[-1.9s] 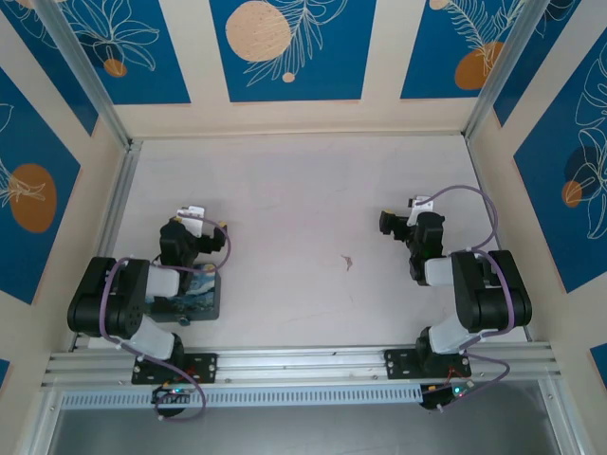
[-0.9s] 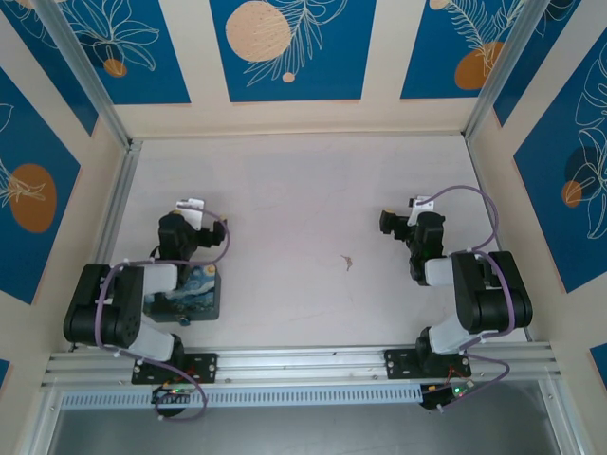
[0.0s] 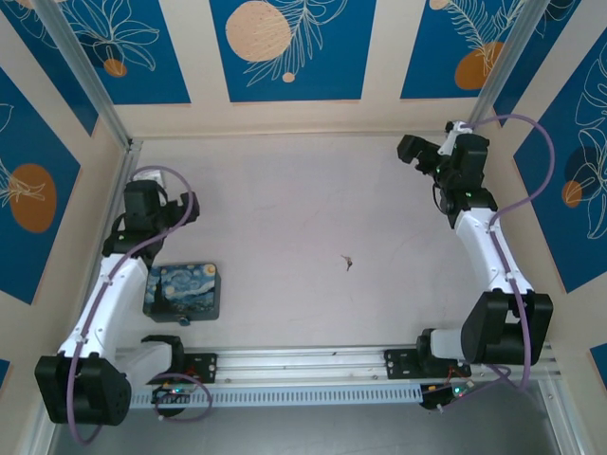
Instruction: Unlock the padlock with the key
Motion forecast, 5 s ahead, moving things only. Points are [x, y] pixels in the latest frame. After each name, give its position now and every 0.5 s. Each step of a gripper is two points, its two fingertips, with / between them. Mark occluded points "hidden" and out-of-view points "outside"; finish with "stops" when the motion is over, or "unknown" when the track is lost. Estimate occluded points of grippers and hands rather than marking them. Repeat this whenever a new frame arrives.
Starry Night tin box: [182, 292] [182, 292] [208, 297] [231, 297] [251, 294] [271, 272] [290, 250] stops
small blue padlock: [183, 321] [183, 321] [206, 324] [228, 324] [249, 321] [273, 300] [290, 276] [293, 274] stops
robot's left gripper: [152, 208]/[188, 199] [136, 274]/[163, 249] [171, 289]/[192, 263] [203, 285]/[226, 264] [220, 281]/[244, 262] [241, 265]/[266, 248] [263, 240]/[288, 225] [252, 242]/[279, 226] [226, 230]/[254, 215] [227, 237]/[256, 222] [230, 239]/[259, 225]
robot's right gripper: [406, 140]/[436, 152] [348, 205]/[374, 213] [309, 247]/[336, 247] [293, 288]/[318, 290] [277, 291]/[290, 293] [297, 253]/[306, 258] [312, 229]/[325, 238] [322, 210]/[343, 225] [351, 238]/[368, 244] [344, 262]/[359, 262] [346, 263]/[357, 262]

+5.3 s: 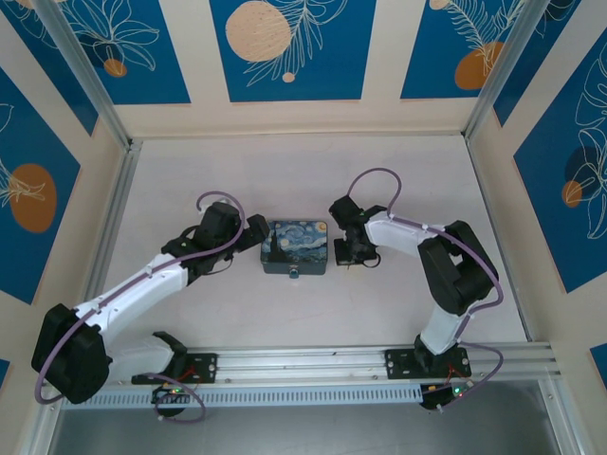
small keys on a ring: [347, 262] hidden hidden [309, 230] [300, 227] [299, 226] [298, 225] [301, 221] [315, 208] [324, 202] [324, 203]
robot's left gripper: [232, 240]/[261, 226] [236, 242]/[264, 228] [266, 237]/[284, 219] [280, 230]/[290, 224] [288, 229]/[294, 226] [291, 229]/[296, 227] [294, 227]/[296, 225] [297, 222]/[297, 222] [311, 202]/[311, 202] [319, 203]/[319, 203] [320, 202]/[320, 202]
robot's right gripper: [350, 261]/[350, 261] [350, 253]/[350, 253] [323, 235]/[323, 235] [312, 226]/[312, 226] [303, 223]/[303, 223] [302, 220]/[302, 221] [301, 220]/[301, 220] [302, 215]/[307, 228] [337, 191]/[345, 202] [330, 193]/[335, 195] [327, 197]/[329, 198]

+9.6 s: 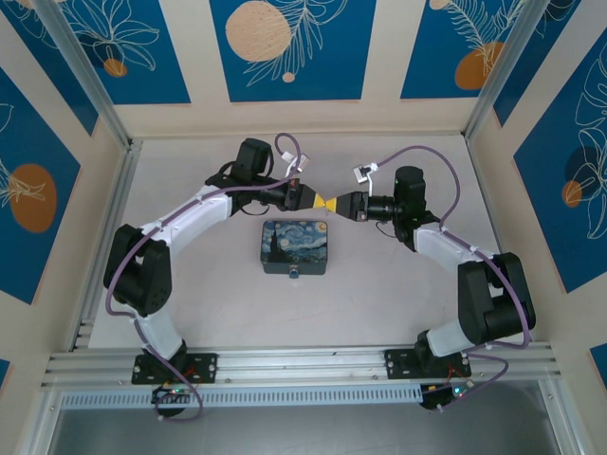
Starry Night tin box: [294, 247] [294, 247] [294, 247] [294, 247] [294, 247] [294, 247] [296, 246] [300, 240] [301, 238] [303, 237] [305, 234]
small keys on a ring: [327, 207] [326, 208] [328, 235] [325, 248] [320, 256] [321, 249] [327, 237] stops
robot's left gripper: [322, 204]/[322, 204] [320, 203]/[322, 203] [285, 211]/[304, 209] [266, 271]/[292, 274] [263, 278]/[287, 281] [274, 274]/[297, 281] [292, 276]/[314, 284] [298, 269]/[320, 276] [291, 265]/[314, 272] [302, 265]/[324, 272] [308, 262]/[328, 265]
robot's right gripper: [327, 204]/[328, 204] [328, 206]/[328, 206] [332, 232]/[332, 232] [325, 252]/[325, 252] [323, 256]/[323, 256] [326, 247]/[326, 247] [330, 235]/[330, 235] stops

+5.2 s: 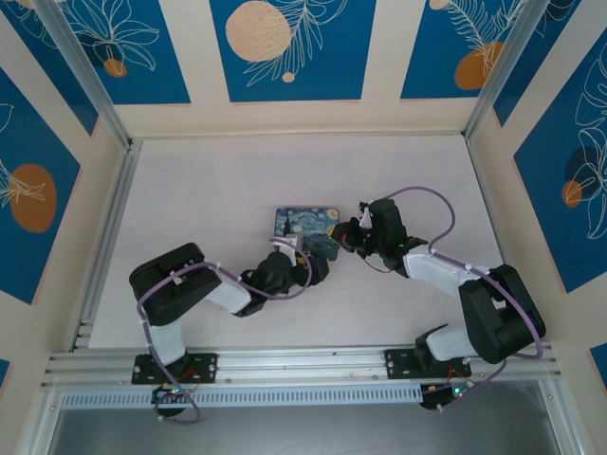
Starry Night tin box: [306, 233] [307, 232] [307, 231] [308, 230] [310, 223] [312, 215] [312, 210] [310, 211] [285, 228] stops
small blue padlock: hidden hidden hidden hidden hidden hidden [323, 232] [323, 232] hidden [285, 254] [285, 252]
small keys on a ring: [329, 234] [329, 234] [329, 234] [330, 234] [339, 222] [349, 208] [351, 199] [340, 199] [340, 210] [315, 206] [309, 209]
robot's left gripper: [309, 261]/[327, 262] [312, 262]/[325, 261] [312, 258]/[322, 255] [312, 257]/[317, 255] [316, 256]/[320, 255] [318, 261]/[319, 260] [301, 258]/[324, 256] [283, 250]/[312, 247] [273, 254]/[303, 254] [264, 260]/[287, 264] [274, 259]/[293, 265]
robot's right gripper: [331, 233]/[331, 233] [332, 233]/[333, 233] [333, 233]/[333, 233] [334, 233]/[334, 233] [334, 233]/[334, 233] [340, 227]/[340, 227] [359, 181]/[359, 181] [343, 197]/[343, 197] [342, 211]/[342, 211] [316, 202]/[317, 203] [310, 206]/[310, 206]

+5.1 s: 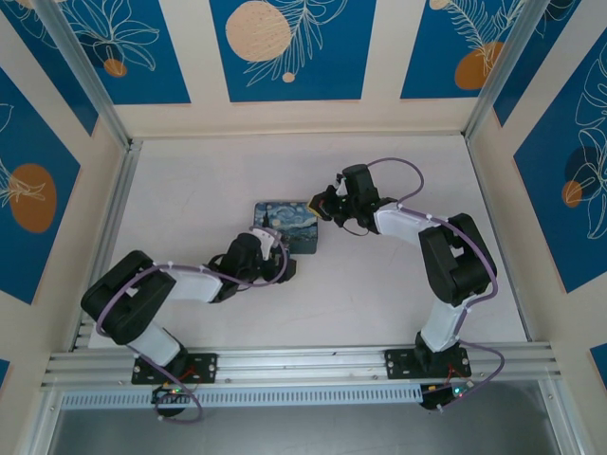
small keys on a ring: [308, 209] [306, 212] [306, 213] [306, 213] [306, 213] [306, 213] [306, 213] [311, 209] [318, 203] [325, 247] [325, 264]
robot's left gripper: [275, 257]/[295, 263] [284, 252]/[304, 260] [293, 248]/[312, 253] [297, 246]/[313, 246] [294, 246]/[308, 242] [299, 248]/[311, 243] [298, 244]/[305, 239] [298, 243]/[300, 242] [296, 250]/[297, 249] [290, 255]/[292, 255] [297, 250]/[299, 249]
robot's right gripper: [309, 206]/[310, 206] [307, 209]/[307, 209] [307, 212]/[308, 212] [307, 211]/[307, 211] [308, 211]/[308, 211] [308, 211]/[308, 211] [309, 210]/[309, 210] [309, 209]/[309, 209] [320, 201]/[321, 201] [328, 248]/[328, 248] [327, 265]/[327, 265]

